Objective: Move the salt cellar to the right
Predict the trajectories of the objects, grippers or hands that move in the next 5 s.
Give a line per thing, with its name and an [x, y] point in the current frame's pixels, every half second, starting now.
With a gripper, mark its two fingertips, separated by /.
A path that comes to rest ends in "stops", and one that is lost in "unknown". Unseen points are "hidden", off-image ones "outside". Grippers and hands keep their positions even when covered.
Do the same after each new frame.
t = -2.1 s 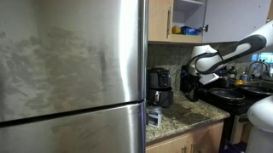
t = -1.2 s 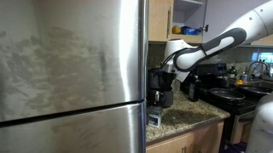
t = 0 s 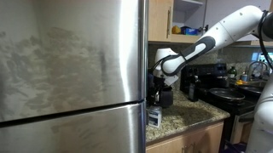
clear salt cellar with white label: [155, 116] [155, 116] [155, 116] [155, 116] [155, 116] [157, 114] [158, 111] [173, 103] [185, 99] [198, 102] [201, 102]
gripper: [159, 94]/[153, 99] [159, 97]/[153, 101] [157, 96]/[151, 101] [158, 97]/[152, 102] [157, 102]/[151, 106] [157, 104]/[153, 108] [159, 102]/[155, 105] [177, 94]/[171, 95] [189, 91]/[183, 91] [201, 95]/[194, 95] [205, 95]/[198, 94]

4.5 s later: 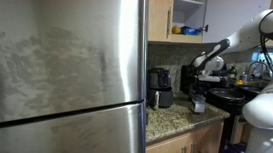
clear salt cellar with white label: [199, 102] [201, 102] [202, 100] [202, 98] [202, 97] [195, 93] [193, 92] [191, 93] [187, 91] [182, 89] [180, 88]
dark glass bottle: [194, 88] [194, 88] [194, 88] [194, 88] [192, 88] [188, 86] [186, 85] [185, 85] [181, 83] [176, 82] [173, 81]
gripper: [202, 95]/[195, 95] [205, 95]/[198, 94] [208, 94]/[202, 92] [208, 94]/[202, 92] [208, 92]/[202, 90] [201, 90]/[196, 87] [199, 89]/[194, 86] [197, 89]/[192, 87] [193, 88]/[188, 85] [188, 86]/[183, 83] [185, 85]/[181, 82]

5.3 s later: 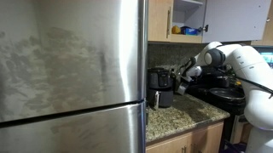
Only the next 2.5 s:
gripper: [188, 84]/[184, 82] [190, 84]/[186, 81] [190, 83]/[186, 81] [188, 84]/[184, 82] [186, 82]/[181, 79] [186, 78]/[180, 74]

